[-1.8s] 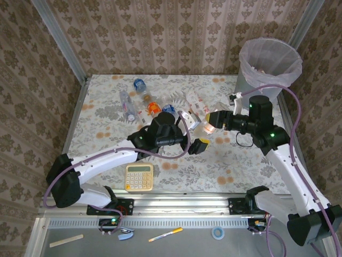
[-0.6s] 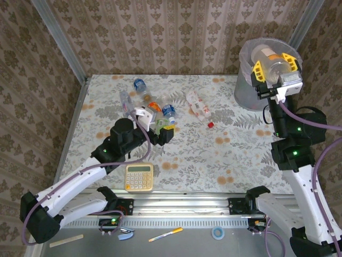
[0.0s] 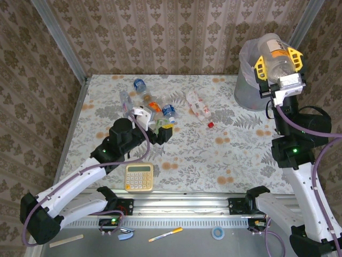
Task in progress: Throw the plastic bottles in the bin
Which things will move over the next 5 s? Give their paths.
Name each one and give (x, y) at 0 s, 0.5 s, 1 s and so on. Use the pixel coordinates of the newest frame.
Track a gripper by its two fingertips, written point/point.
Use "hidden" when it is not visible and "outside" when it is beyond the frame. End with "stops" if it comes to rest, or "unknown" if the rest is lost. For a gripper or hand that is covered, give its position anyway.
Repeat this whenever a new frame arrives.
clear bottle with cream and orange label: (276, 58) (281, 54) (285, 24) (270, 64) (270, 70) (270, 70) hidden (270, 70) stops
robot's left gripper: (155, 113)/(172, 124) (144, 103)/(162, 118) (138, 100)/(158, 116) (140, 102)/(160, 117) (138, 104)/(158, 116) (130, 107)/(151, 115) (125, 109)/(147, 115) (128, 114)/(150, 118) (126, 114)/(147, 115) (126, 117)/(146, 115) (128, 117)/(147, 114)
robot's right gripper: (264, 56)/(288, 49) (268, 52)/(293, 45) (271, 20)/(297, 13) (258, 34)/(286, 28) (264, 31)/(295, 26) (256, 43)/(286, 37) (252, 51)/(280, 45) (250, 58)/(279, 51) (249, 71)/(275, 64) (242, 86)/(265, 80) (237, 98)/(258, 92)

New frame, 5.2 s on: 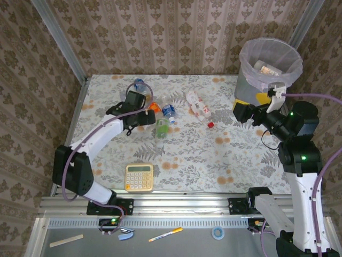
clear bottle with green label: (162, 130) (162, 130) (162, 130) (162, 130) (162, 130) (161, 130) (164, 126) (170, 118) (183, 115) (198, 117) (212, 121)
robot's left gripper: (131, 120)/(150, 118) (149, 124)/(165, 125) (153, 129)/(167, 132) (154, 132)/(168, 135) (157, 131)/(168, 134) (158, 131)/(167, 133) (158, 129)/(166, 131) (162, 124)/(170, 127) (175, 121)/(182, 126) (187, 124)/(194, 131) (202, 124)/(208, 132)
robot's right gripper: (236, 100)/(256, 95) (235, 104)/(255, 99) (235, 106)/(254, 101) (234, 108)/(254, 104) (234, 109)/(253, 105) (234, 109)/(253, 105) (233, 110)/(252, 106) (233, 111)/(251, 107) (232, 111)/(251, 108) (227, 111)/(242, 110) (213, 116)/(225, 116)

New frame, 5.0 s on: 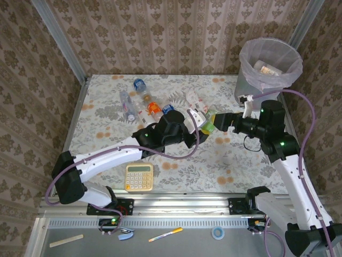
clear bottle with green label: (212, 121) (214, 122) (216, 123) (216, 124) (217, 123) (220, 121) (231, 113) (247, 98) (263, 81) (271, 63) (279, 48)
robot's left gripper: (202, 124)/(208, 132) (206, 124)/(212, 133) (207, 125)/(213, 134) (207, 124)/(214, 137) (205, 122)/(216, 143) (199, 124)/(211, 144) (193, 123)/(205, 141) (190, 123)/(203, 141) (187, 123)/(201, 140) (185, 122)/(199, 139) (182, 123)/(196, 139)
robot's right gripper: (212, 116)/(225, 116) (210, 118)/(221, 118) (209, 118)/(219, 118) (210, 118)/(217, 119) (210, 118)/(218, 118) (215, 116)/(223, 116) (223, 109)/(234, 108) (234, 98)/(246, 95) (250, 79)/(267, 75) (259, 59)/(277, 54) (267, 40)/(290, 33)

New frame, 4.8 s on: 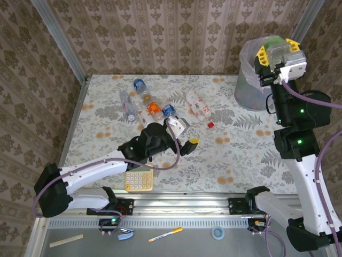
clear bottle with green label: (278, 52) (282, 43) (285, 37) (271, 56) (271, 65) (273, 70) hidden hidden (273, 70) stops
robot's left gripper: (183, 122)/(197, 139) (180, 123)/(194, 139) (178, 122)/(193, 138) (174, 120)/(189, 135) (164, 118)/(181, 131) (149, 119)/(168, 127) (129, 124)/(149, 124) (133, 122)/(152, 120) (139, 122)/(156, 118) (139, 124)/(154, 120) (142, 125)/(152, 122)
robot's right gripper: (265, 46)/(286, 41) (269, 37)/(293, 29) (272, 32)/(298, 23) (278, 6)/outside (276, 19)/(310, 15) (264, 31)/(295, 24) (254, 41)/(282, 31) (235, 69)/(257, 60) (221, 95)/(240, 83) (222, 100)/(242, 89) (223, 102)/(243, 91)

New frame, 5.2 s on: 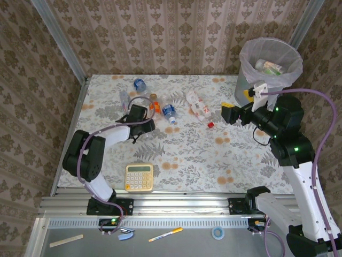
clear bottle with white label and orange logo: (146, 119) (146, 118) (149, 114) (164, 113) (188, 113) (202, 113) (214, 117) (219, 118) (220, 118) (223, 116) (232, 106)
robot's left gripper: (141, 127)/(151, 125) (144, 130)/(155, 128) (143, 129)/(154, 129) (155, 126)/(165, 130) (179, 124)/(187, 133) (191, 123)/(198, 133) (200, 125)/(207, 136) (205, 126)/(211, 138) (203, 119)/(215, 139) (184, 119)/(198, 136) (169, 119)/(185, 133)
robot's right gripper: (223, 103)/(243, 93) (224, 105)/(245, 95) (224, 107)/(244, 97) (221, 107)/(240, 99) (216, 111)/(232, 106) (211, 113)/(225, 109) (209, 113)/(222, 110) (210, 112)/(218, 110) (210, 112)/(218, 111) (217, 107)/(227, 105) (226, 97)/(238, 94)

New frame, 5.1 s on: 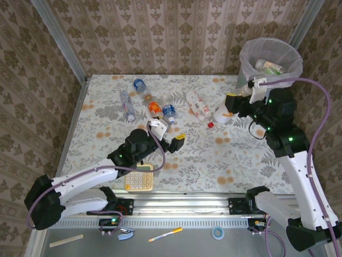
clear bottle with white label and orange logo: (234, 104) (251, 84) (264, 61) (278, 36) (295, 12) (296, 15) (286, 36) (277, 56) (275, 61) stops
robot's left gripper: (167, 120)/(183, 134) (165, 119)/(182, 132) (163, 119)/(180, 132) (160, 119)/(177, 130) (160, 120)/(176, 130) (157, 120)/(174, 129) (156, 121)/(173, 129) (160, 117)/(178, 123) (177, 115)/(193, 118) (187, 112)/(200, 110) (187, 113)/(198, 109)
robot's right gripper: (227, 94)/(240, 91) (240, 79)/(256, 74) (254, 52)/(275, 47) (268, 32)/(292, 28) (286, 12)/(312, 8) (271, 25)/(300, 22) (275, 23)/(307, 21) (265, 34)/(294, 31) (256, 55)/(283, 53) (246, 83)/(270, 81) (240, 93)/(263, 91)

